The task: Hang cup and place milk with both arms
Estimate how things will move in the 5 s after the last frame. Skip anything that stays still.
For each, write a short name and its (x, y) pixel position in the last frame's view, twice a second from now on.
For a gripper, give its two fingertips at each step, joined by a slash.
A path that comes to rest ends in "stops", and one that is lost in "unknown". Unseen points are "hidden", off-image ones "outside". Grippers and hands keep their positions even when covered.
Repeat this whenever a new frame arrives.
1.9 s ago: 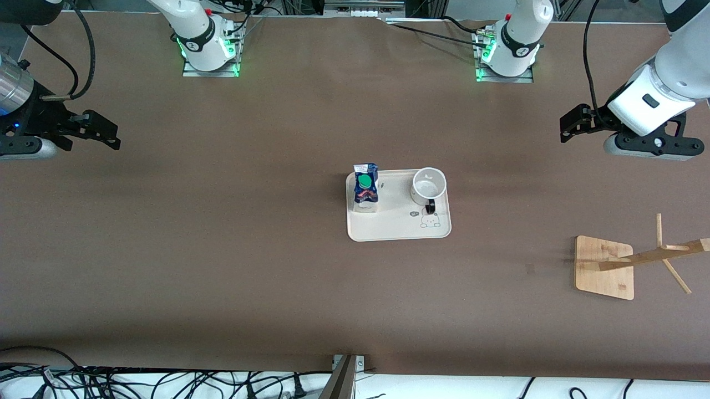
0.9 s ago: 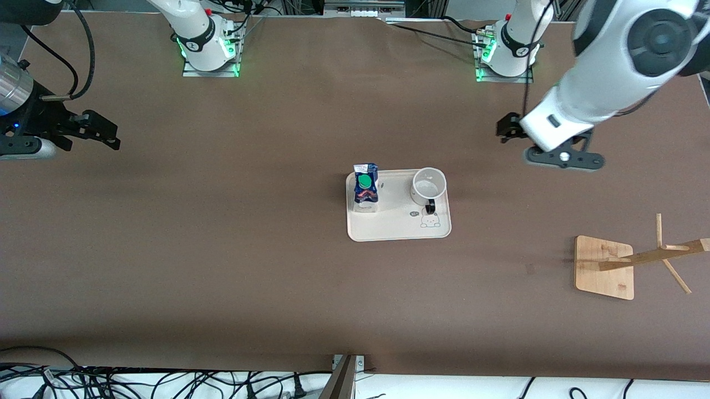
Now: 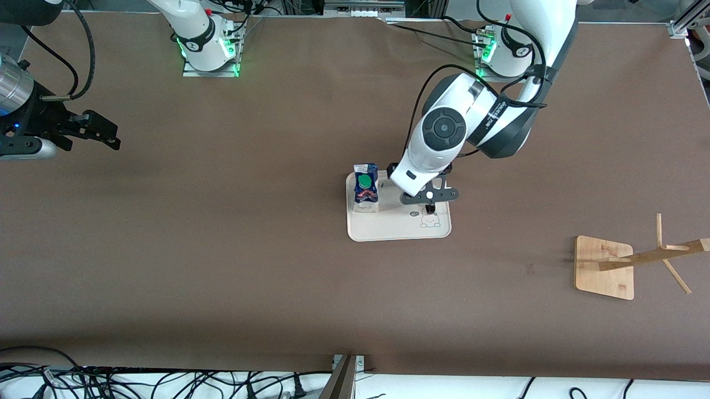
white smiley mug: hidden hidden hidden (453, 190) (503, 197) (554, 203) (607, 212) (631, 221) (643, 226) (647, 238) (656, 262)
robot's left gripper: (398, 176)/(431, 174) (404, 184)/(422, 182) (412, 185)/(419, 185) (416, 183)/(418, 183) (459, 179)/(462, 178) (545, 190)/(548, 190) (603, 196)/(606, 197) (629, 200)/(633, 200) (636, 211)/(639, 211) (655, 212)/(658, 212) (649, 212)/(667, 212)
robot's right gripper: (72, 147)/(116, 146) (72, 147)/(116, 146) (72, 147)/(116, 146) (72, 147)/(116, 146) (73, 147)/(117, 146) (94, 150)/(139, 145) (211, 166)/(249, 156) (302, 177)/(338, 173) (341, 175)/(376, 174) (353, 178)/(387, 177) (360, 183)/(379, 183)

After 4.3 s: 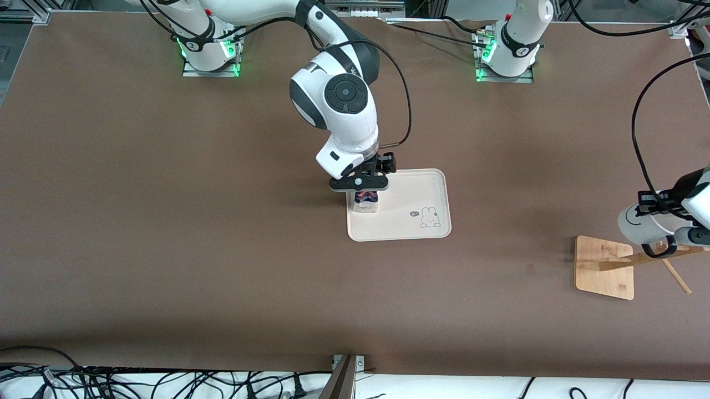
white smiley mug: (643, 227) (652, 251) (657, 267) (651, 258) (650, 253) stops
blue and white milk carton: (366, 187) (365, 189) (360, 192) (334, 199) (258, 214) (203, 212) (187, 206) (186, 203) stops
robot's left gripper: (641, 212)/(644, 212) (658, 212)/(663, 212) (635, 210)/(669, 212) (576, 190)/(621, 196) (552, 165)/(597, 173) (560, 165)/(605, 174) (560, 148)/(601, 157) stops
robot's right gripper: (349, 178)/(383, 177) (355, 181)/(386, 180) (362, 185)/(374, 184) (341, 188)/(351, 188) (249, 211)/(260, 209) (187, 211)/(198, 209) (173, 205)/(183, 203) (168, 206)/(188, 202) (156, 209)/(186, 204) (118, 200)/(154, 192) (86, 165)/(127, 157)

